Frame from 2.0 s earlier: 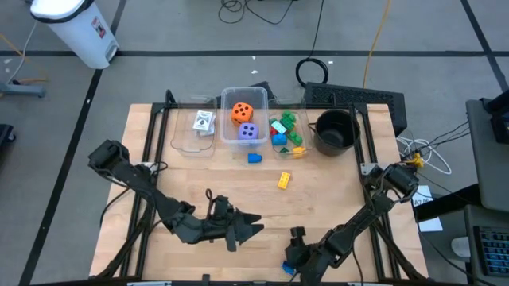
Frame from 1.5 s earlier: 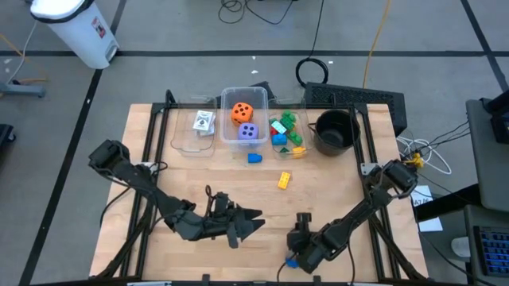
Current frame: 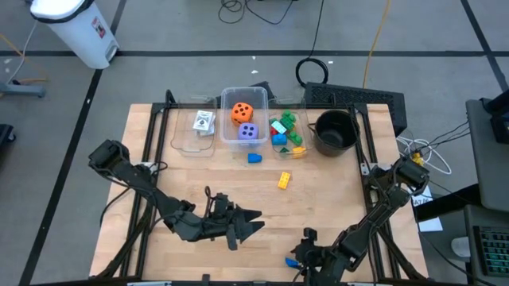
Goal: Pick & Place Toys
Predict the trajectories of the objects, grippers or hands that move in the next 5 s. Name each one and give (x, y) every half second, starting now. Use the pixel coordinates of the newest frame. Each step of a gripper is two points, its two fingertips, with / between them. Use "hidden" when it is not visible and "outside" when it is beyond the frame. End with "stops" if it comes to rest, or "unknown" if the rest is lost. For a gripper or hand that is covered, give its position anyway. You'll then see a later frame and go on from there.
blue toy block: (293, 263) (292, 261) (291, 258) (282, 246) (277, 215) (276, 208) (275, 207) (277, 202) (280, 197) stops
robot's left gripper: (262, 214)/(264, 224) (262, 214)/(264, 224) (262, 214)/(264, 224) (263, 214)/(265, 224) (275, 208)/(276, 219) (282, 209)/(280, 217) (279, 211)/(278, 215) (278, 212)/(277, 215) (279, 204)/(276, 210) (277, 193)/(275, 199) (278, 188)/(276, 195)
robot's right gripper: (291, 266)/(292, 254) (291, 270)/(291, 258) (291, 263)/(292, 255) (281, 254)/(281, 244) (278, 219)/(277, 212) (277, 211)/(275, 205) (275, 209)/(273, 203) (276, 210)/(274, 203) (280, 207)/(277, 202) (284, 200)/(281, 195) (281, 199)/(279, 194)

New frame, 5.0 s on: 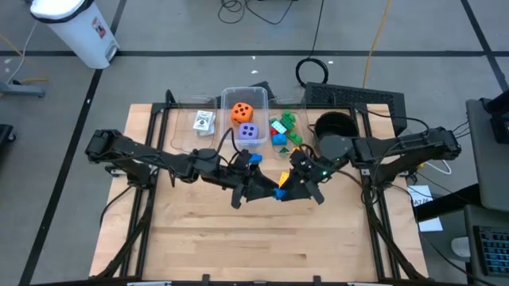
blue toy block: (280, 194) (280, 193) (279, 191) (279, 198) (280, 196) (282, 176) (276, 140) (272, 119) (270, 105) (271, 106) (273, 101)
robot's left gripper: (278, 188)/(276, 195) (278, 190)/(275, 197) (278, 191)/(275, 197) (276, 199)/(275, 201) (276, 197)/(276, 197) (278, 178)/(278, 178) (271, 138)/(271, 138) (267, 115)/(267, 115) (264, 101)/(264, 101) stops
robot's right gripper: (281, 199)/(279, 194) (280, 196)/(278, 191) (279, 193)/(277, 188) (278, 189)/(276, 184) (274, 173)/(273, 171) (294, 138)/(290, 136) (305, 111)/(301, 104) (273, 127)/(279, 105) (269, 116)/(276, 95) (269, 116)/(274, 98) (270, 111)/(273, 101)

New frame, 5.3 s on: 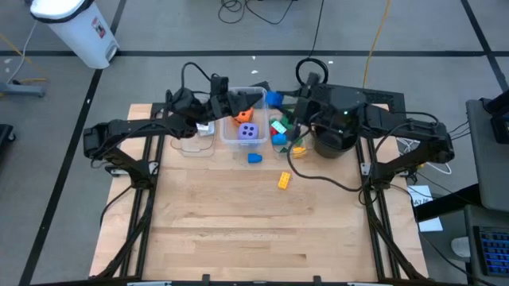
blue toy block: (274, 98) (289, 93) (290, 109) (287, 130) (285, 139) (284, 141) (283, 142) stops
robot's left gripper: (262, 96)/(259, 96) (255, 83)/(248, 86) (255, 92)/(248, 95) (256, 96)/(249, 100) (261, 99)/(255, 102) (261, 98)/(256, 101) (263, 101)/(258, 103) (263, 101)/(258, 103) (266, 103)/(263, 106) (275, 139)/(273, 143) (265, 184)/(267, 192)
robot's right gripper: (273, 104)/(276, 95) (289, 98)/(292, 89) (290, 109)/(292, 103) (291, 135)/(293, 130) (288, 144)/(290, 138) (288, 147)/(289, 142) (288, 149)/(289, 144) (285, 146)/(288, 138) (282, 123)/(286, 115) (290, 127)/(293, 121) (284, 170)/(281, 165)

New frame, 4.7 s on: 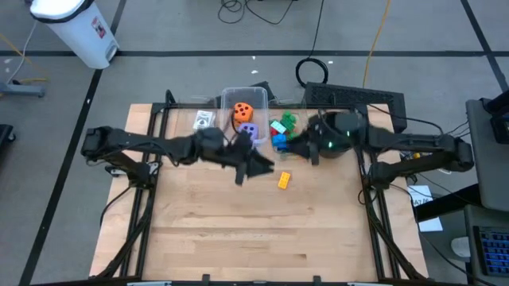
robot's left gripper: (275, 163)/(274, 169) (255, 192)/(258, 200) (245, 185)/(250, 190) (244, 167)/(249, 168) (248, 163)/(253, 163) (250, 160)/(256, 160) (255, 161)/(261, 161) (249, 162)/(255, 162) (246, 157)/(253, 157) stops
robot's right gripper: (284, 146)/(285, 141) (282, 180)/(281, 174) (274, 196)/(276, 188) (276, 199)/(278, 191) (279, 203)/(281, 195) stops

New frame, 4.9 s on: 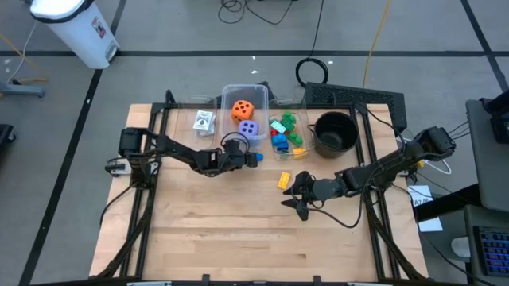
blue toy block: (256, 157) (257, 157) (264, 159) (283, 164) (301, 169) (311, 165) (312, 158) (312, 157) (312, 158) (312, 149) (325, 132)
robot's left gripper: (249, 155)/(255, 155) (254, 157)/(256, 157) (263, 167)/(263, 167) (278, 185)/(278, 185) (296, 176)/(296, 177) (304, 169)/(304, 169) (305, 163)/(305, 163) (305, 159)/(305, 159) (305, 159)/(305, 159) (305, 147)/(303, 148) (303, 130)/(298, 133)
robot's right gripper: (281, 203)/(283, 194) (282, 203)/(284, 194) (282, 203)/(284, 194) (277, 198)/(276, 189) (284, 182)/(283, 167) (296, 175)/(297, 159) (306, 164)/(309, 148) (306, 164)/(308, 151) (305, 163)/(307, 153) (305, 157)/(308, 148) (318, 138)/(321, 129)

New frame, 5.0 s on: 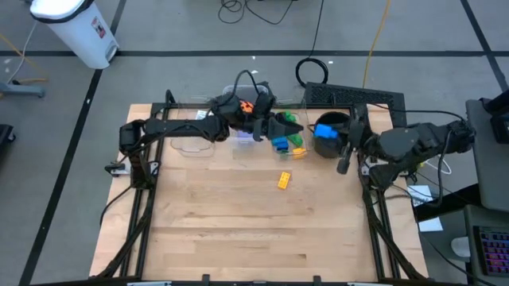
blue toy block: (325, 132) (309, 135) (296, 138) hidden hidden hidden (292, 146) stops
robot's left gripper: (303, 130)/(298, 133) (289, 115)/(283, 122) (273, 130)/(271, 140) (272, 139)/(270, 149) (272, 139)/(271, 150) (272, 140)/(271, 150) (272, 138)/(271, 148) (272, 138)/(272, 148) (280, 147)/(281, 157) (279, 163)/(280, 173) (278, 172)/(278, 183)
robot's right gripper: (318, 138)/(321, 129) (307, 141)/(309, 134) (295, 144)/(296, 138) (292, 145)/(293, 140) (291, 150)/(292, 145) (291, 149)/(292, 141) (292, 139)/(294, 130) (296, 118)/(301, 110) (296, 167)/(297, 158) (290, 196)/(289, 184) (282, 182)/(284, 173)

